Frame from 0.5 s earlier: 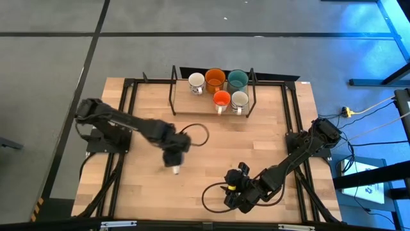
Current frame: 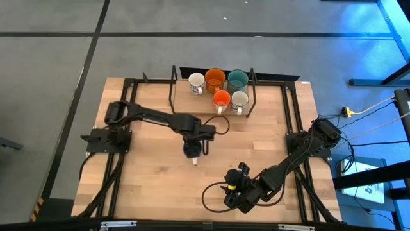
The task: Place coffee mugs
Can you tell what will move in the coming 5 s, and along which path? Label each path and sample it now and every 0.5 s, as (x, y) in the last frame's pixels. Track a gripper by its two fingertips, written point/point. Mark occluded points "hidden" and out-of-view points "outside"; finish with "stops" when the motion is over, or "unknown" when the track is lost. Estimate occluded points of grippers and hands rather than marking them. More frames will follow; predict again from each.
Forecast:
blue and white mug: (192, 151) (193, 151) (195, 150) (195, 150) (195, 150) (195, 150) (195, 150) (195, 144) (196, 138) (198, 118) (201, 103)
robot's left gripper: (193, 141)/(193, 142) (194, 142)/(194, 143) (192, 140)/(192, 144) (175, 147)/(175, 152) (160, 154)/(160, 158) (158, 150)/(158, 155) (158, 150)/(157, 155) (158, 150)/(157, 155) (158, 150)/(157, 155) (154, 145)/(153, 149) (153, 144)/(152, 148)
robot's right gripper: (220, 187)/(224, 179) (221, 187)/(224, 179) (221, 187)/(224, 179) (214, 184)/(218, 175) (198, 174)/(203, 168) (193, 166)/(200, 162) (193, 164)/(200, 159) (194, 159)/(197, 157) (196, 153)/(197, 153) (197, 129)/(199, 128) (200, 113)/(201, 113)

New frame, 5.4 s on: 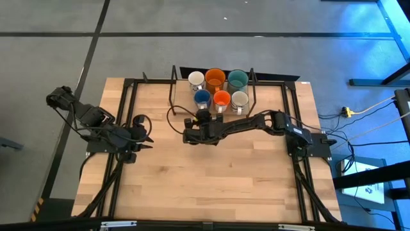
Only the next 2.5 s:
robot's left gripper: (154, 143)/(153, 147) (154, 143)/(153, 147) (154, 142)/(153, 147) (162, 149)/(160, 152) (160, 128)/(160, 128) (161, 126)/(161, 127)
robot's right gripper: (201, 109)/(202, 109) (198, 111)/(203, 110) (201, 118)/(208, 115) (208, 128)/(209, 126) (238, 127)/(238, 126) (252, 132)/(252, 131)

